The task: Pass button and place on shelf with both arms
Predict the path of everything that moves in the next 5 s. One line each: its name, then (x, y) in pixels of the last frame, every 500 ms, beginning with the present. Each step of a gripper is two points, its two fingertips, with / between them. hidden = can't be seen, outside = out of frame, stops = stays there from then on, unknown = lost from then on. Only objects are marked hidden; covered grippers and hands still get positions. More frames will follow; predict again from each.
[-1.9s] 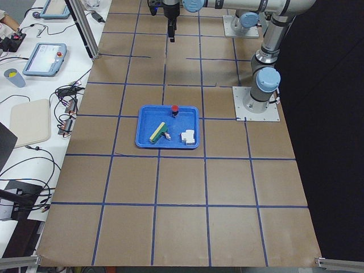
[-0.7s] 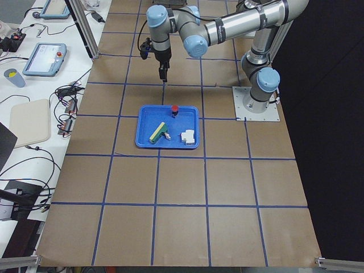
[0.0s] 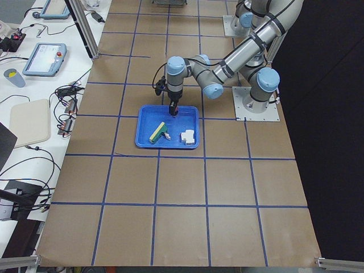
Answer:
red-capped push button: (175, 111) (175, 111) (174, 110) (170, 98) (167, 85) (163, 58) (165, 31) (172, 20) (177, 10) (177, 7) hidden
black robot gripper: (172, 115)/(173, 110) (173, 115)/(174, 111) (173, 114)/(174, 111) (169, 102)/(170, 99) (165, 90)/(166, 87) (162, 63)/(163, 60) (164, 36)/(165, 33) (171, 24)/(172, 21) (176, 14)/(177, 11) (177, 10)/(177, 8) outside

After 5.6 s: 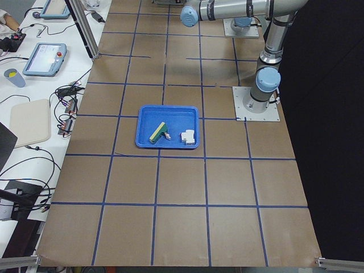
black robot gripper: outside outside outside outside outside outside outside (171, 30)/(173, 27) (170, 48)/(172, 45) stops

